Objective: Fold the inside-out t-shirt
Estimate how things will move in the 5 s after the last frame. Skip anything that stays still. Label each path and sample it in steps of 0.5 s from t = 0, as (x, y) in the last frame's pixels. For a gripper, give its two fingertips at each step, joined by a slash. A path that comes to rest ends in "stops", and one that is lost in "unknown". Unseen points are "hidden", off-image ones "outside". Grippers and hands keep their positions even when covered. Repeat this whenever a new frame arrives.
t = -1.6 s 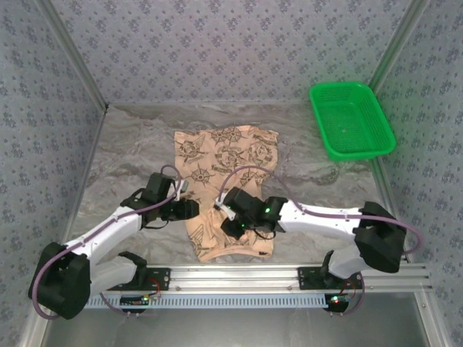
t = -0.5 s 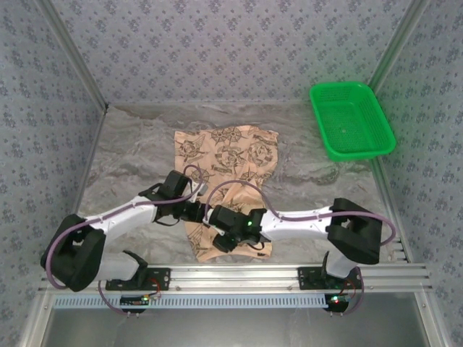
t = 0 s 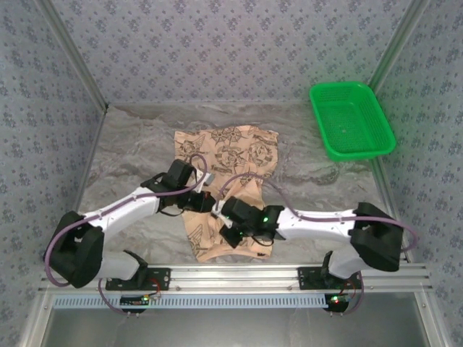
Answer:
robot's left gripper: (216, 207)/(216, 207) (213, 204)/(217, 204) (213, 203)/(213, 203) (211, 207)/(211, 207) (210, 207)/(210, 207) (211, 207)/(211, 207) (212, 205)/(212, 205) (210, 205)/(210, 205) (210, 198)/(210, 198) (201, 197)/(209, 195) (189, 181)/(198, 180)
robot's right gripper: (223, 232)/(223, 231) (217, 242)/(223, 231) (218, 237)/(218, 237) (223, 235)/(224, 234) (218, 237)/(223, 229) (224, 243)/(221, 231) (221, 240)/(219, 233) (223, 245)/(222, 242) (229, 266)/(227, 264) (226, 221)/(228, 210) (257, 187)/(270, 186)

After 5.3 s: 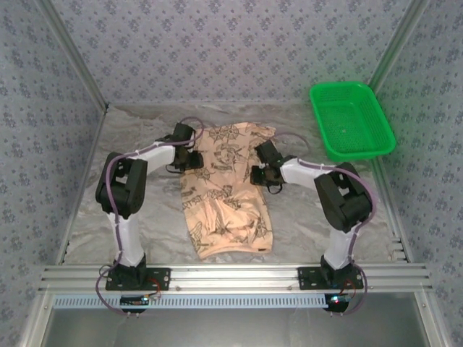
peach printed t-shirt: (226, 188) (224, 161) (224, 161) (224, 161) (224, 161) (224, 162) (222, 168) (220, 173) (219, 178) (219, 181) (219, 184)
robot's left gripper: (191, 167)/(199, 165) (188, 148)/(195, 146) (234, 163)/(242, 170) (255, 208)/(258, 219) (245, 195)/(250, 204) (201, 169)/(211, 169) (213, 172)/(217, 172) (214, 166)/(214, 166) (229, 194)/(229, 194) (225, 193)/(225, 193) (214, 187)/(214, 187)
robot's right gripper: (254, 180)/(259, 180) (253, 151)/(263, 153) (277, 167)/(294, 171) (298, 187)/(314, 194) (291, 199)/(305, 205) (275, 185)/(290, 187) (270, 173)/(285, 175) (255, 146)/(269, 149) (240, 132)/(254, 135) (246, 126)/(258, 123) (254, 129)/(255, 129)

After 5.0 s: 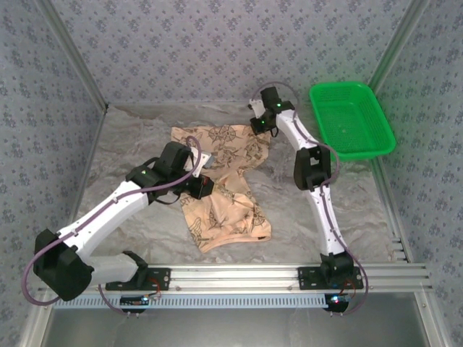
peach printed t-shirt: (219, 184) (220, 163) (221, 143) (239, 155) (231, 131) (235, 116) (246, 167) (226, 153) (221, 96) (237, 142) (232, 171)
robot's left gripper: (214, 187)/(214, 187) (192, 163)/(192, 163) (159, 113)/(159, 113) (159, 114)/(159, 114) (166, 76)/(166, 76) (157, 94)/(157, 94) (167, 100)/(167, 100) (174, 81)/(174, 81) (168, 71)/(168, 71) (166, 83)/(166, 83) (181, 98)/(187, 104)
robot's right gripper: (255, 129)/(256, 129) (268, 109)/(269, 109) (316, 74)/(316, 74) (343, 101)/(343, 101) (312, 92)/(313, 92) (339, 100)/(340, 100) (355, 104)/(355, 104) (306, 91)/(306, 91) (312, 84)/(313, 84) (336, 95)/(337, 95) (296, 117)/(298, 117)

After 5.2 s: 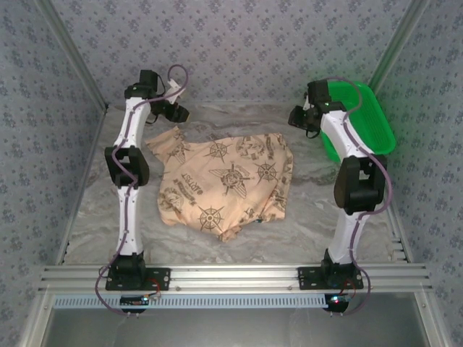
peach printed t-shirt: (224, 179) (224, 179) (223, 177) (223, 176) (223, 174) (223, 172) (221, 169) (221, 171) (223, 170) (234, 165) (257, 158)
robot's left gripper: (181, 112)/(188, 116) (210, 171)/(218, 179) (219, 226)/(223, 230) (207, 190)/(209, 192) (207, 191)/(216, 197) (204, 210)/(204, 210) (182, 185)/(191, 188) (211, 209)/(222, 216) (207, 203)/(207, 203) (168, 142)/(168, 142) (164, 121)/(164, 121)
robot's right gripper: (292, 121)/(301, 124) (285, 185)/(296, 188) (279, 202)/(280, 202) (287, 191)/(294, 192) (289, 188)/(298, 192) (290, 185)/(290, 185) (303, 173)/(304, 173) (302, 178)/(302, 178) (301, 174)/(302, 174) (312, 161)/(313, 161) (356, 137)/(356, 137)

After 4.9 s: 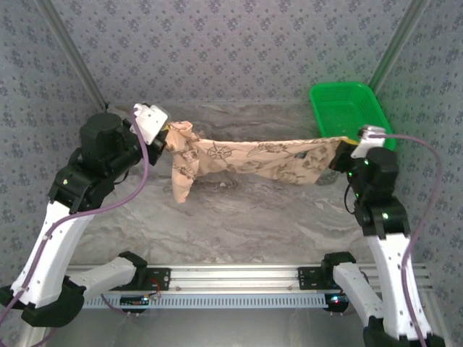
peach printed t-shirt: (251, 158) (269, 159) (242, 144) (225, 99) (223, 136) (221, 173) (221, 173) (227, 173) (227, 173) (227, 175) (225, 185)
robot's left gripper: (165, 125)/(165, 125) (154, 100)/(154, 100) (155, 70)/(155, 70) (157, 50)/(157, 50) (208, 179)/(211, 198) (174, 154)/(197, 158) (159, 186)/(180, 178) (150, 209)/(172, 195) (161, 245)/(169, 239) (167, 244)/(167, 244) (148, 243)/(148, 243)
robot's right gripper: (343, 141)/(344, 141) (379, 124)/(380, 124) (324, 86)/(324, 86) (328, 65)/(328, 65) (313, 179)/(321, 182) (289, 172)/(299, 175) (281, 182)/(287, 184) (281, 184)/(294, 184) (283, 229)/(286, 215) (292, 232)/(293, 223) (290, 237)/(289, 236)

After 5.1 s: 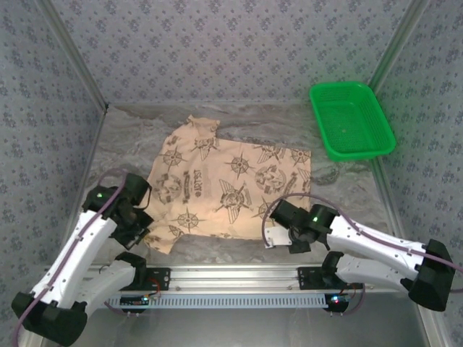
peach printed t-shirt: (225, 187) (222, 188) (222, 187) (223, 188) (227, 194) (233, 199) (233, 200) stops
robot's left gripper: (143, 238)/(143, 238) (150, 193)/(150, 193) (147, 173)/(170, 162) (147, 218)/(153, 214) (131, 214)/(138, 210) (134, 220)/(144, 215) (146, 237)/(151, 234) (144, 231)/(144, 231) (144, 234)/(144, 234) stops
robot's right gripper: (290, 239)/(289, 239) (291, 223)/(292, 222) (278, 200)/(282, 188) (254, 230)/(252, 225) (266, 240)/(264, 236) (232, 224)/(229, 213) (185, 218)/(185, 209) (189, 216)/(189, 213) (183, 220)/(184, 213) (189, 207)/(190, 207) (210, 191)/(216, 186)

